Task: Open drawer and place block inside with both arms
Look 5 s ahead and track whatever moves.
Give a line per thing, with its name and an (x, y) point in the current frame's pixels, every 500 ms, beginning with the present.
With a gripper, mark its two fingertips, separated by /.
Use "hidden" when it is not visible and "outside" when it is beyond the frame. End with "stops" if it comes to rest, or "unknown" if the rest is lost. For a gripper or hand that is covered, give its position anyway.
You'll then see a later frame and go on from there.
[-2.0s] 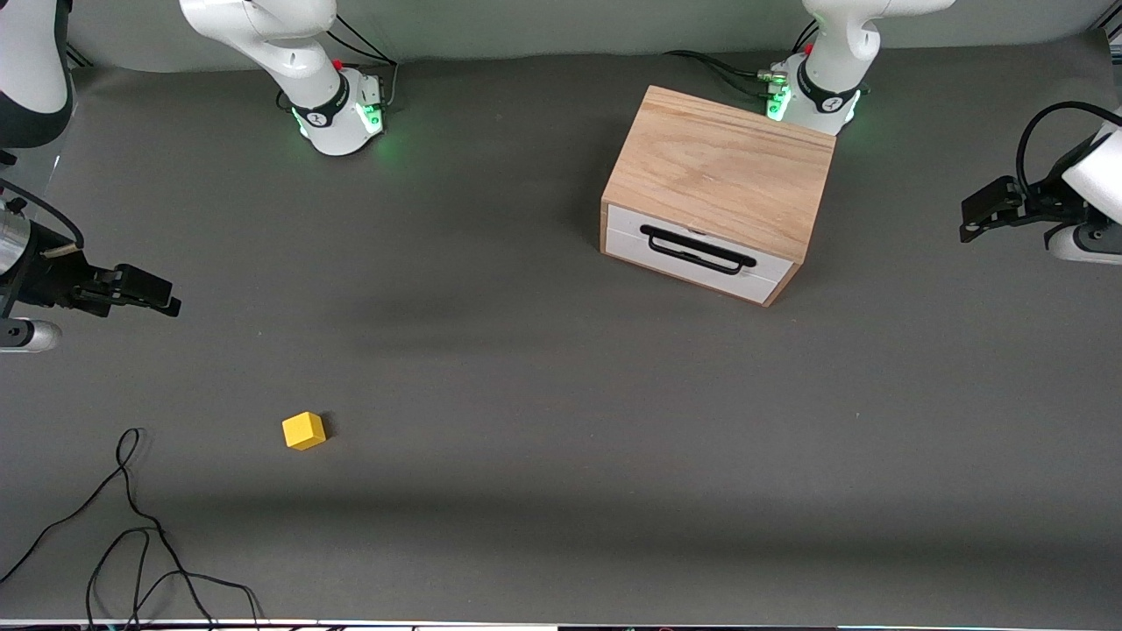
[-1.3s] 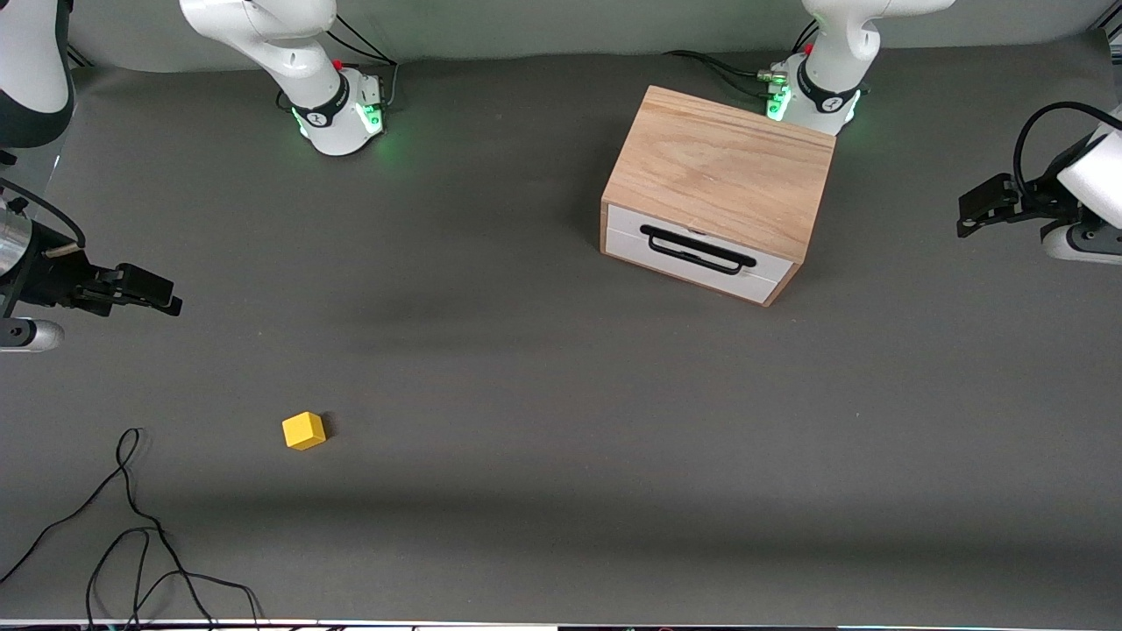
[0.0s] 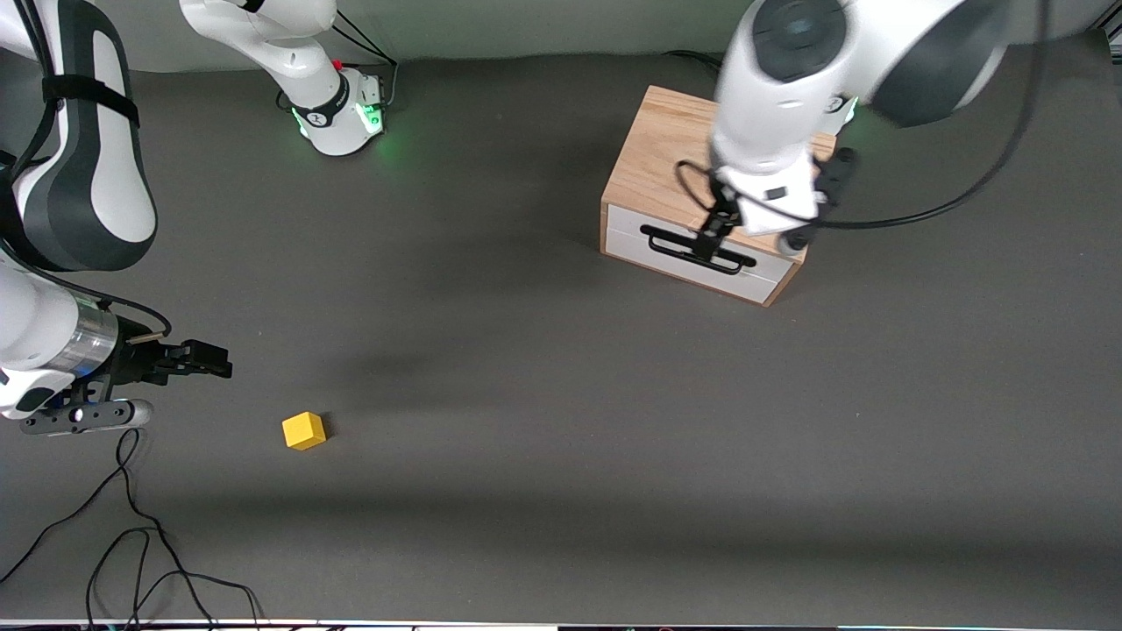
white-fronted wooden drawer with black handle: (710, 214) (710, 214) (710, 214) (710, 214) (710, 214) (710, 214) (710, 214) (707, 224) (699, 242) (693, 260) (688, 273)
robot's left gripper: (709, 250)/(742, 196) (698, 272)/(722, 216) (688, 315)/(709, 264) (687, 304)/(707, 256) (683, 293)/(703, 247) (678, 298)/(698, 252) (676, 305)/(695, 260) (671, 323)/(690, 278) (660, 344)/(680, 299) (656, 365)/(676, 319) (650, 388)/(669, 341)
robot's right gripper: (168, 378)/(227, 372) (164, 389)/(224, 382) (165, 399)/(225, 392) (155, 403)/(217, 395) (178, 407)/(237, 398) (224, 443)/(277, 431) (268, 439)/(315, 427) (282, 437)/(327, 424) (285, 436)/(327, 425) (295, 435)/(321, 428) (288, 441)/(315, 434)

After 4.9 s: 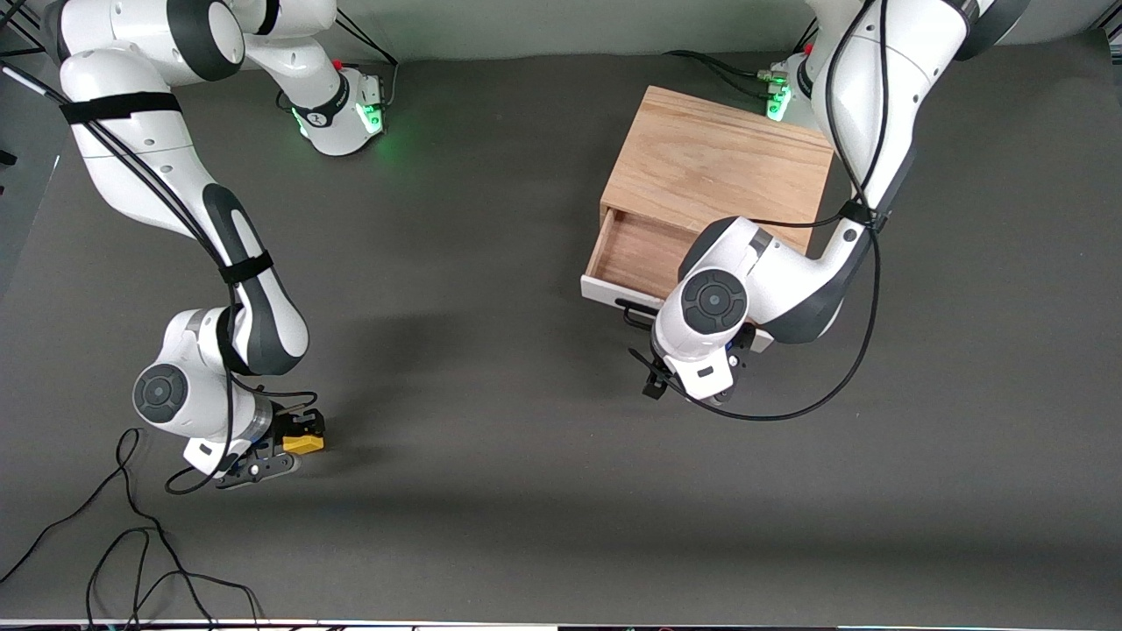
yellow block: (301, 435) (277, 425) (266, 403) (269, 364) (285, 350) (406, 318) (564, 266) (650, 249) (658, 256) hidden hidden
robot's left gripper: (652, 382)/(672, 336) (641, 396)/(662, 350) (642, 396)/(662, 351) (647, 395)/(668, 349) (648, 397)/(669, 351) (699, 389)/(728, 338) (875, 328)/(928, 286) (946, 280)/(1014, 260) (946, 271)/(1020, 267) (954, 275)/(1029, 277) (960, 279)/(1036, 283)
robot's right gripper: (291, 440)/(317, 433) (260, 437)/(289, 430) (257, 406)/(291, 402) (253, 360)/(289, 359) (270, 349)/(306, 352) (391, 313)/(424, 324) (552, 266)/(586, 273) (630, 254)/(660, 260) (629, 264)/(658, 271) (631, 272)/(661, 280) (623, 268)/(674, 280)

